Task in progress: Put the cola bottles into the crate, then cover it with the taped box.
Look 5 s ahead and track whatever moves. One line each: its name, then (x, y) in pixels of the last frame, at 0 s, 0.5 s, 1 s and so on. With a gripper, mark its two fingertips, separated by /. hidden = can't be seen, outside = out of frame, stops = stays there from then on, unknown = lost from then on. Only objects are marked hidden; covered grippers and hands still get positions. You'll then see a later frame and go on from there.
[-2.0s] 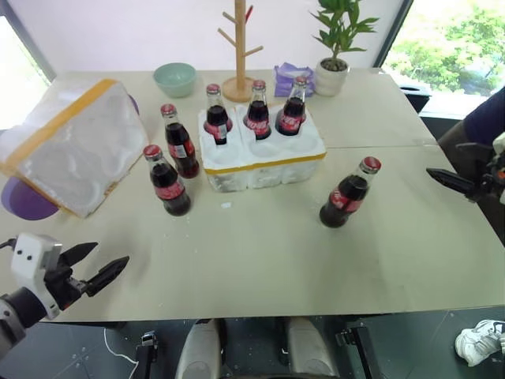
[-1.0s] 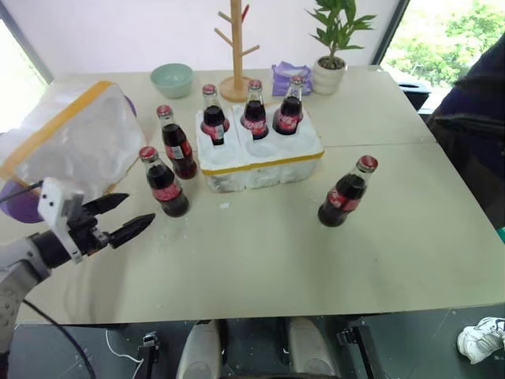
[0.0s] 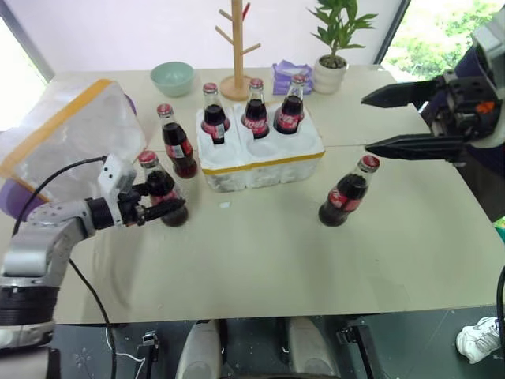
glass cola bottle: (163, 191) (233, 96) (269, 117) (273, 132) (269, 134) stops
glass cola bottle: (181, 144) (181, 144) (181, 144) (181, 144) (182, 144) (188, 141) (185, 139) (171, 130) (203, 97) (223, 121) (226, 140)
left gripper: (163, 183)/(186, 201) (241, 96)/(264, 114) (272, 114)/(289, 130) (258, 127)/(276, 147) (180, 122)/(198, 142) (166, 132)/(188, 151) (180, 129)/(200, 147) (172, 127)/(190, 144) (204, 97)/(220, 114) (222, 111)/(238, 132) (226, 123)/(239, 149)
right gripper: (361, 101)/(365, 148) (353, 101)/(349, 144) (361, 105)/(350, 144) (366, 108)/(352, 144) (353, 111)/(344, 150) (335, 112)/(329, 155) (333, 115)/(325, 155) (336, 116)/(327, 155) (340, 115)/(327, 151) (346, 119)/(330, 152) (355, 129)/(336, 159)

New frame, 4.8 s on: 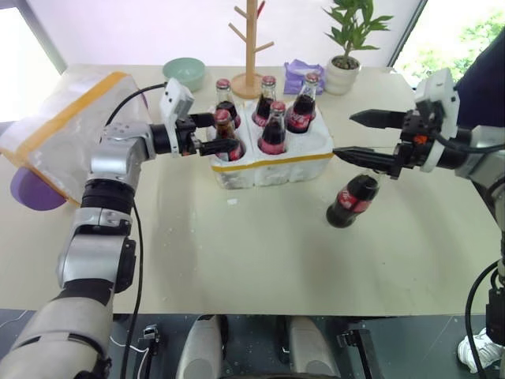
glass cola bottle: (350, 195) (348, 193) (347, 190) (348, 190) (351, 191) (342, 109) (319, 115) (304, 128) stops
left gripper: (224, 118)/(240, 143) (229, 130)/(239, 159) (235, 143)/(238, 175) (237, 147)/(238, 180) (238, 145)/(240, 178) (232, 138)/(236, 172) (221, 136)/(228, 170) (124, 131)/(137, 165) outside outside (34, 163)/(53, 187)
right gripper: (350, 118)/(332, 151) (362, 146)/(341, 171) (375, 174)/(349, 190) (370, 186)/(343, 197) (353, 186)/(327, 195) (338, 110)/(315, 122) (314, 111)/(293, 126) (346, 99)/(327, 125) (372, 70)/(358, 111) (365, 54)/(355, 106) (361, 52)/(347, 106)

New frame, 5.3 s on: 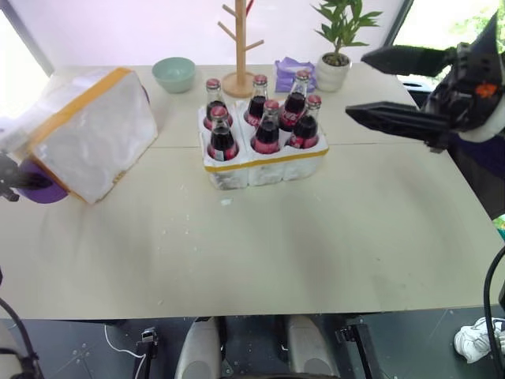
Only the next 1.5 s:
white foam box cover with yellow tape: (86, 134) (118, 33) (250, 41) (279, 82)
left gripper: (41, 163)/(54, 182) (85, 46)/(96, 66) (189, 46)/(193, 69) (221, 80)/(223, 99)
right gripper: (361, 58)/(345, 110) (365, 107)/(350, 144) (365, 111)/(346, 142) (371, 107)/(349, 138)

